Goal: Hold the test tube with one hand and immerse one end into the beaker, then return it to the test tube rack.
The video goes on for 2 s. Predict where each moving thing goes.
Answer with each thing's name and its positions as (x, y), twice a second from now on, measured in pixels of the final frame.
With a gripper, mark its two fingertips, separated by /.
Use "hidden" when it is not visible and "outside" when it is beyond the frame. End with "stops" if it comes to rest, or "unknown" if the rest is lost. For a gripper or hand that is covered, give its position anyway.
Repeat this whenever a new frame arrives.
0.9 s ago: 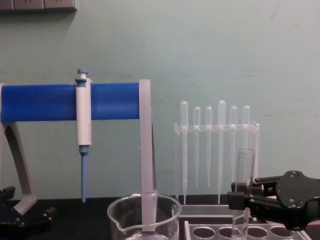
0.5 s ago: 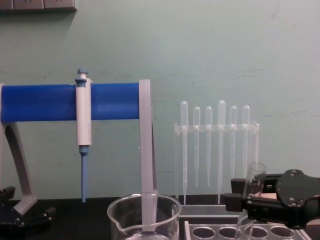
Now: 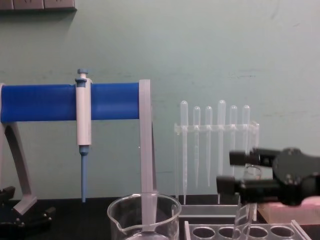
robot's right gripper: (221, 187)/(232, 160) (247, 106)/(278, 90) (311, 149)/outside (312, 165)/outside (312, 163)/outside

